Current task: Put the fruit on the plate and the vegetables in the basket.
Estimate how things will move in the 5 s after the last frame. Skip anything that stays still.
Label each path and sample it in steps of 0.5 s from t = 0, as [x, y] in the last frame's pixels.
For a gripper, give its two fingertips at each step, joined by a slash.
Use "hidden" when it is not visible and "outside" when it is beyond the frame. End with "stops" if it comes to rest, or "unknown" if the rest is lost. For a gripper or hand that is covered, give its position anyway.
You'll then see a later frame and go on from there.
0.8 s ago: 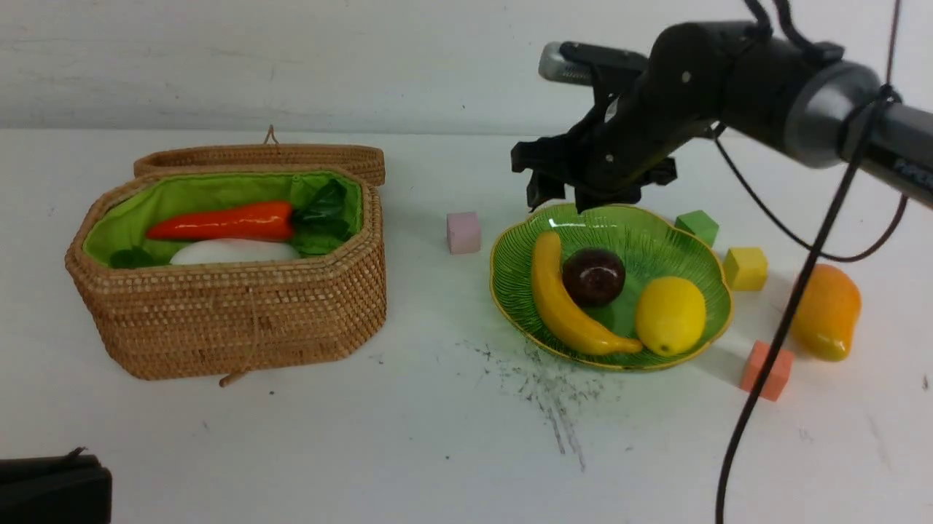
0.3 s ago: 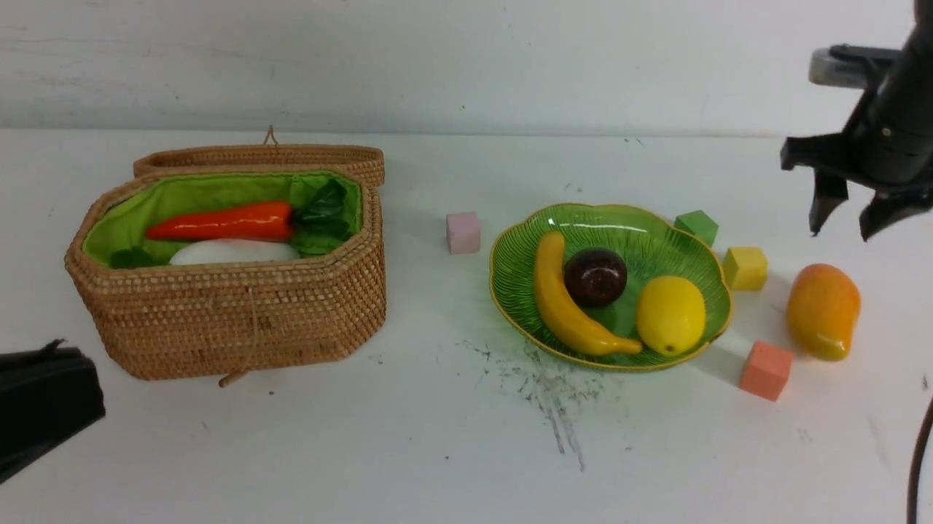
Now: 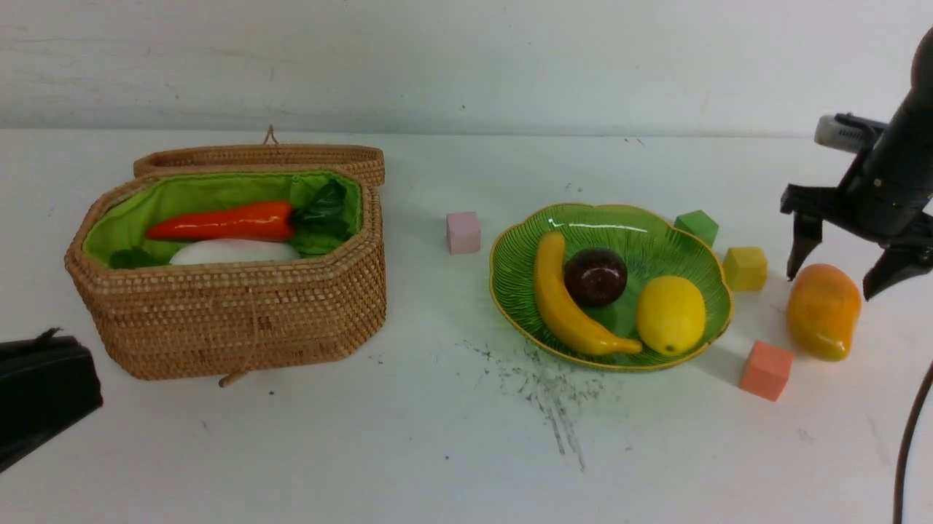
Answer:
orange mango: [825, 311] [826, 313] [757, 273] [669, 224] [657, 232] [645, 240] stops
robot's left gripper: [87, 368]/[92, 373] [82, 363]/[89, 370] [86, 385]/[93, 392] [87, 397]/[94, 404] [85, 399]/[91, 406] [21, 444]/[21, 444] outside outside stops
robot's right gripper: [790, 270]/[861, 288] [780, 332]/[841, 347] [768, 298]/[830, 309] [633, 245]/[686, 242] [640, 223]/[700, 218] [815, 165]/[817, 164] outside outside outside outside outside

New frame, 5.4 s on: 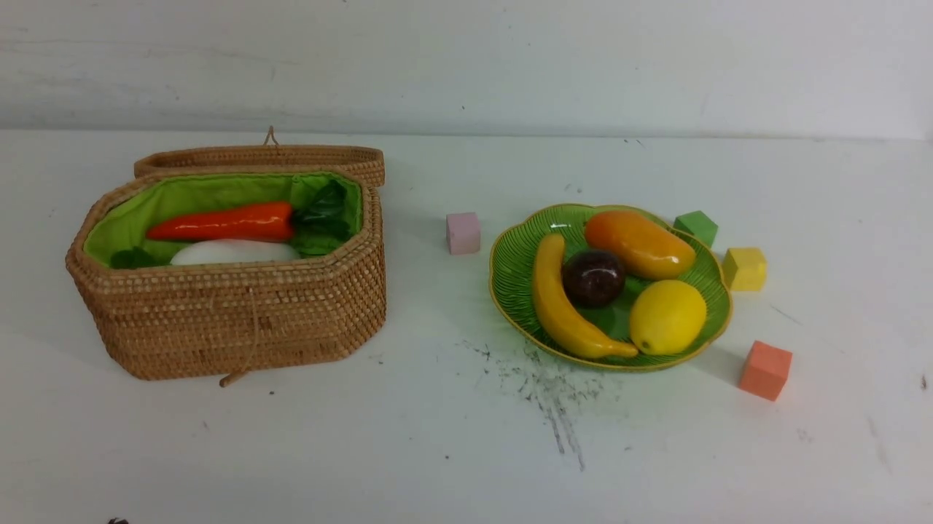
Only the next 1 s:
robot's left gripper: outside [30, 506]/[31, 506] outside

